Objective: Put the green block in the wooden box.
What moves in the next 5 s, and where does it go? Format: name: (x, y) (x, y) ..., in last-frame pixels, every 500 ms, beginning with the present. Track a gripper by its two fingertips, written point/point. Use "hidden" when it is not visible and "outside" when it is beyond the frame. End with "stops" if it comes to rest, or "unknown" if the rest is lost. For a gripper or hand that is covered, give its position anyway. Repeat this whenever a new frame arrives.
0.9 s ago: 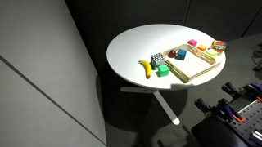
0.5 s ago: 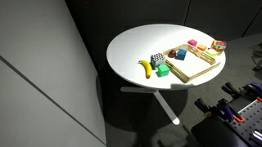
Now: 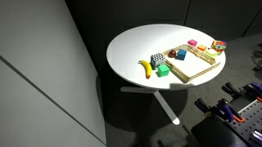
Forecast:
robot gripper: outside outside outside (221, 8)/(235, 4) (215, 17)/(230, 12) (209, 26)/(225, 20) (203, 35)/(219, 28) (193, 44)/(208, 37) (185, 52)/(199, 45) (181, 56)/(195, 50) (175, 62)/(188, 56)

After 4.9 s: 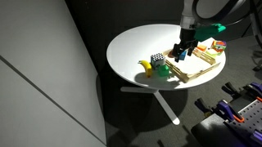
green block: (163, 71) (163, 71) (163, 71) (163, 71) (163, 71) (163, 71) (164, 70) (168, 67) (177, 61) (188, 62) (195, 68)
robot gripper: (176, 61)/(189, 56) (169, 64)/(182, 59) (163, 67)/(176, 61) (162, 69)/(174, 64) (160, 71)/(171, 66) (159, 73)/(168, 68) (161, 72)/(168, 68) (165, 68)/(173, 64) (174, 63)/(182, 58) (182, 61)/(192, 56) (187, 62)/(200, 56)

